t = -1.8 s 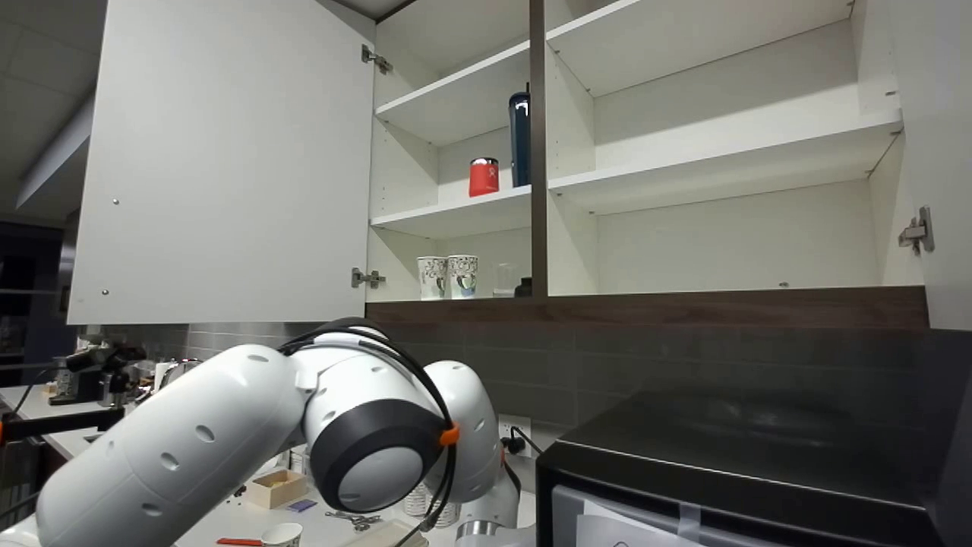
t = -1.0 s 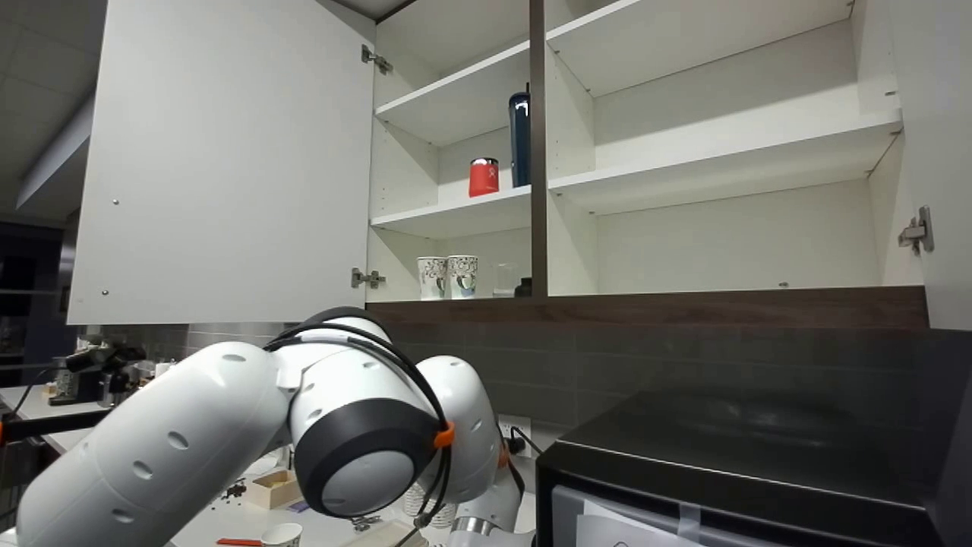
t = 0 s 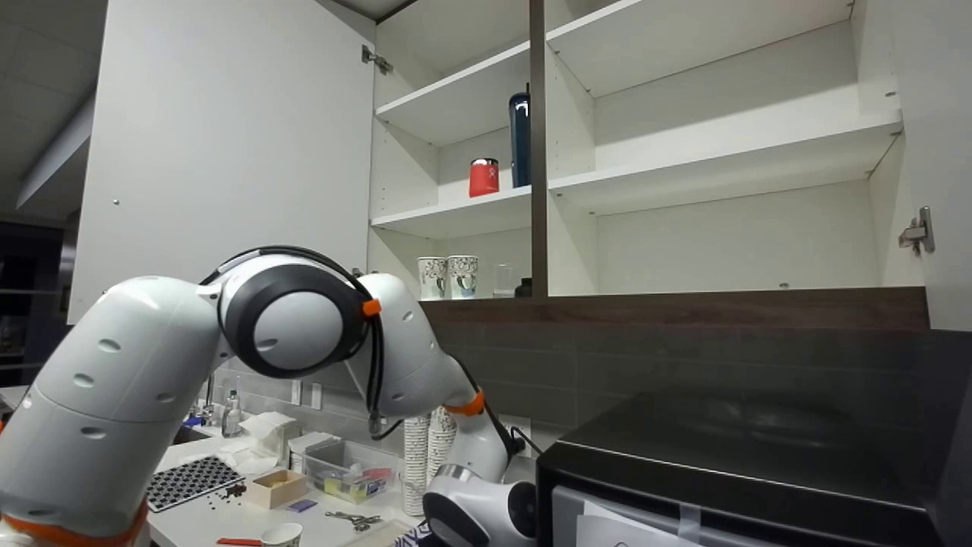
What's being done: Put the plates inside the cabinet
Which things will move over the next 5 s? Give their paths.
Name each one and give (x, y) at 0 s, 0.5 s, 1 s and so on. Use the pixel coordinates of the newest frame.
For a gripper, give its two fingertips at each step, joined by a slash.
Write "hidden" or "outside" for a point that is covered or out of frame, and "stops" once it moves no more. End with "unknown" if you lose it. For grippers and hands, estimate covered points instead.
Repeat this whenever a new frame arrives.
stack of white and blue-patterned plates: (418, 545) (401, 539) (395, 536) (382, 475) (367, 427) (362, 410) (360, 402) (355, 372) (351, 348) (355, 339) (348, 326)
gripper: outside outside outside (424, 501)/(423, 499) (410, 439)/(409, 438) (405, 436)/(404, 434) (405, 434)/(404, 432) (398, 376)/(397, 375) (393, 361)/(392, 359) (397, 350)/(396, 348) (396, 348)/(395, 347)

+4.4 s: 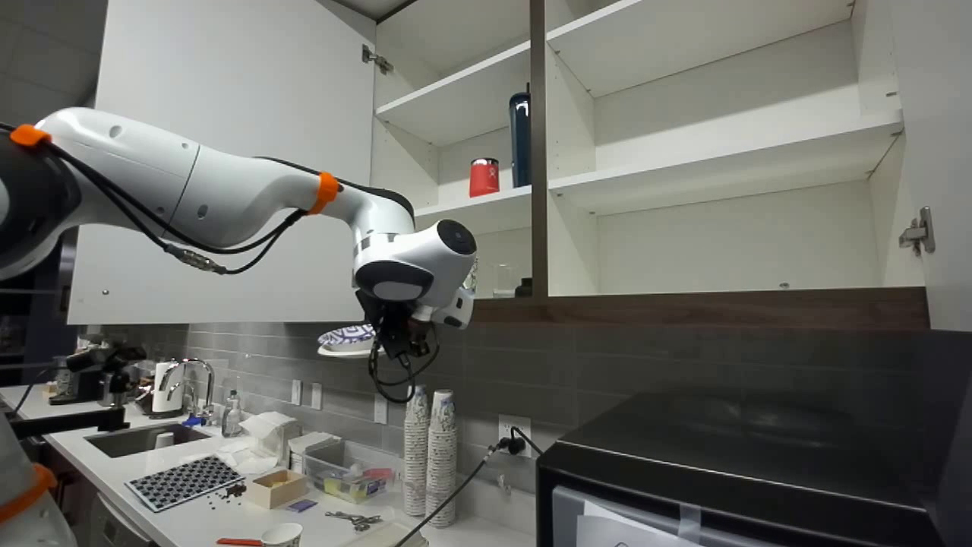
stack of white and blue-patterned plates: (357, 342) (349, 329) (341, 316) (335, 303) (341, 287) (352, 283) (366, 283) (385, 285) (392, 289) (400, 290) (404, 291)
patterned paper cup: hidden hidden hidden (433, 277) (433, 277) (433, 277) (433, 277) (437, 278) (442, 278) (449, 278) (454, 278)
gripper: (397, 352)/(396, 351) (396, 348)/(395, 347) (387, 336)/(387, 335) (370, 311)/(369, 310) (371, 293)/(370, 292) (376, 291)/(376, 290) (381, 292)/(381, 291) (391, 291)/(391, 290) (396, 294)/(396, 293) (406, 296)/(406, 295) (408, 296)/(408, 295)

